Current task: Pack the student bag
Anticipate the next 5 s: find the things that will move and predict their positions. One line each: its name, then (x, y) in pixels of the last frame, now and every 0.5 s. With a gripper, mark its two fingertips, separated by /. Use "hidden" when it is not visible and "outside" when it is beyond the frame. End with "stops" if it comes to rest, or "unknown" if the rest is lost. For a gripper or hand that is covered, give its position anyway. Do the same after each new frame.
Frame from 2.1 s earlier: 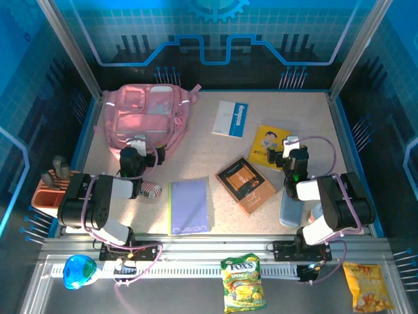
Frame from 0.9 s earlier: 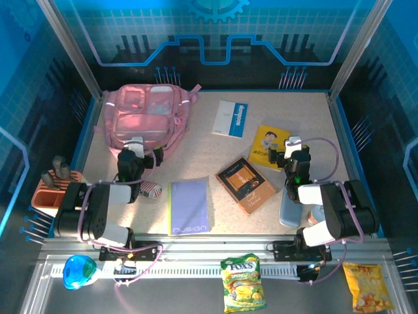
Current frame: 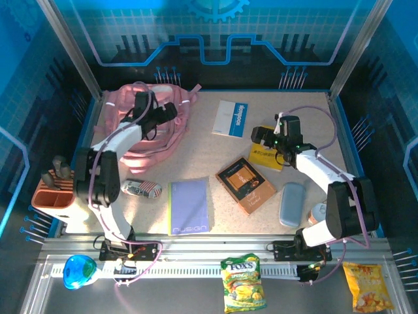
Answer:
pink backpack: (147, 126) (147, 126) (163, 132) (175, 139) (175, 138) (176, 137) (204, 124) (204, 123) (199, 122) stops
white and blue booklet: (230, 119) (230, 119) (230, 119) (230, 119) (230, 119) (230, 119) (248, 121) stops
robot's left gripper: (154, 118)/(172, 110) (159, 127)/(176, 120) (184, 139)/(201, 139) (182, 139)/(200, 137) (172, 166)/(186, 160) (170, 163)/(182, 156) (176, 142)/(190, 136) (181, 147)/(196, 143) (209, 165)/(219, 164) (210, 154)/(220, 152) (212, 149)/(218, 148)
robot's right gripper: (256, 133)/(276, 137) (249, 134)/(268, 140) (241, 136)/(259, 141) (219, 124)/(231, 128) (213, 125)/(220, 127) (217, 129)/(218, 129) (236, 138)/(237, 139) (234, 140)/(236, 142) (229, 138)/(229, 139) (226, 136)/(226, 136) (226, 136)/(226, 136)

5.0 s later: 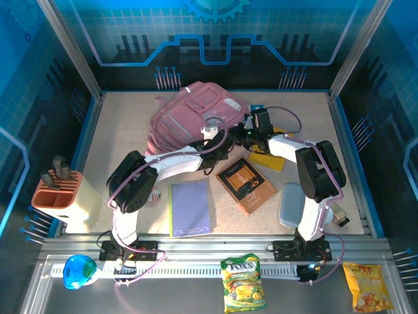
pink backpack: (196, 122) (196, 122) (196, 122) (197, 122) (198, 122) (200, 122) (202, 122) (202, 122) (202, 122) (205, 123) (201, 124)
robot's left gripper: (212, 149)/(218, 148) (213, 149)/(216, 149) (206, 154)/(207, 154) (192, 159)/(198, 159) (194, 160)/(196, 160) (188, 159)/(188, 159) (200, 154)/(201, 154) (201, 158)/(201, 158) (200, 160)/(201, 160) (183, 160)/(183, 160) (189, 163)/(189, 163)
robot's right gripper: (226, 136)/(226, 136) (226, 136)/(226, 136) (226, 138)/(227, 138) (227, 138)/(227, 138) (227, 138)/(228, 138) (228, 130)/(229, 131) (236, 127)/(244, 137) (218, 145)/(225, 155) (216, 145)/(221, 151) (223, 149)/(224, 150) (224, 135)/(225, 136)

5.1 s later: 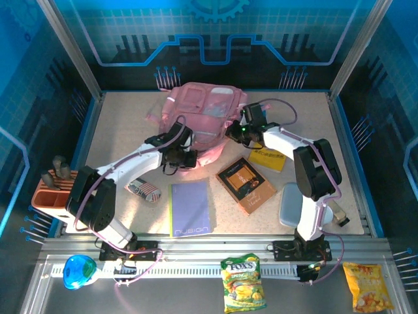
pink backpack: (200, 124) (202, 130) (203, 130) (204, 129) (205, 127) (207, 126) stops
robot's left gripper: (193, 164)/(193, 164) (212, 159)/(212, 159) (215, 160)/(216, 160) (208, 160)/(208, 160) (184, 163)/(184, 163) (201, 163)/(201, 163) (207, 159)/(207, 159) (207, 159)/(208, 159) (207, 161)/(207, 161) (195, 161)/(195, 161) (175, 150)/(175, 150)
robot's right gripper: (226, 134)/(228, 135) (234, 141)/(247, 151) (225, 149)/(235, 158) (231, 151)/(233, 153) (237, 143)/(239, 144) (243, 131)/(256, 140) (231, 146)/(244, 161) (226, 148)/(238, 164) (225, 154)/(233, 165) (231, 156)/(234, 159) (233, 152)/(236, 156)

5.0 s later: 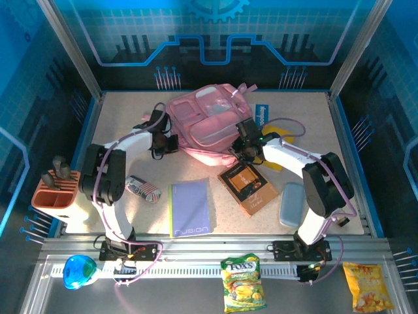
pink backpack: (209, 124) (204, 124) (199, 123) (195, 123) stops
brown and black book: (248, 187) (248, 187) (248, 187) (248, 187) (247, 188) (247, 189) (247, 189) (248, 187) (249, 187) (235, 162) (217, 132)
robot's left gripper: (175, 149)/(175, 149) (157, 145)/(166, 142) (153, 146)/(167, 140) (195, 163)/(210, 156) (216, 181)/(228, 174) (217, 185)/(227, 179) (223, 184)/(231, 179) (230, 178)/(235, 175) (233, 176)/(238, 174) (231, 170)/(233, 169) (202, 125)/(203, 124)
robot's right gripper: (233, 152)/(236, 156) (223, 148)/(226, 151) (200, 147)/(218, 154) (238, 157)/(257, 160) (244, 165)/(258, 169) (250, 172)/(260, 175) (252, 175)/(259, 178) (254, 175)/(259, 178) (255, 175)/(260, 178) (258, 166)/(266, 173) (251, 137)/(259, 151)

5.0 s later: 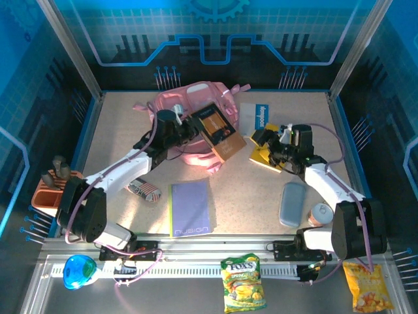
brown and black book: (217, 132) (210, 112) (210, 106) (219, 110) (243, 120) (260, 129) (261, 131) (260, 134) (250, 136) (240, 139) (227, 136)
robot's left gripper: (202, 126)/(204, 124) (192, 109)/(193, 107) (193, 104)/(194, 102) (192, 112)/(193, 108) (190, 127)/(205, 121) (203, 129)/(216, 136) (201, 131)/(211, 141) (203, 135)/(205, 137) (203, 119)/(203, 120) (206, 108)/(207, 108) (205, 106)/(206, 106)
robot's right gripper: (251, 137)/(260, 151) (232, 120)/(234, 138) (224, 114)/(224, 128) (229, 118)/(229, 120) (258, 124)/(258, 126) (272, 132)/(273, 134) (273, 136)/(274, 138) (274, 137)/(276, 139) (284, 136)/(286, 138) (264, 140)/(265, 142) (232, 125)/(233, 127)

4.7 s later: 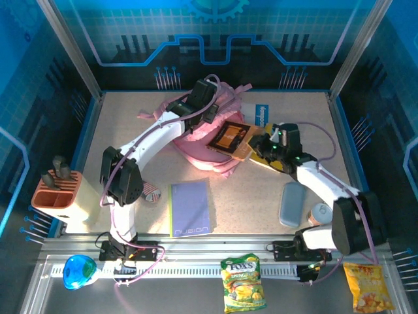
pink backpack: (201, 126) (201, 125) (201, 125) (199, 126) (196, 133) (189, 131) (184, 129) stops
brown and black book: (236, 140) (221, 133) (207, 126) (198, 124) (197, 130) hidden hidden hidden hidden hidden hidden
yellow book: (272, 148) (272, 148) (272, 148) (272, 148) (272, 148) (272, 148) (272, 148) (268, 156) (264, 165) (261, 171) (261, 171)
robot's left gripper: (206, 106)/(207, 107) (205, 104)/(206, 105) (204, 102)/(204, 102) (194, 100)/(195, 100) (188, 118)/(189, 118) (177, 119)/(181, 120) (172, 125)/(192, 123) (180, 134)/(200, 131) (208, 139)/(227, 137) (235, 159)/(251, 155) (239, 167)/(248, 164)
robot's right gripper: (248, 142)/(250, 143) (226, 119)/(227, 121) (211, 117)/(213, 120) (217, 129)/(224, 143) (231, 138)/(243, 148) (237, 139)/(250, 149) (250, 135)/(264, 143) (249, 144)/(263, 151) (243, 164)/(256, 170) (272, 152)/(282, 157) (274, 165)/(279, 168)

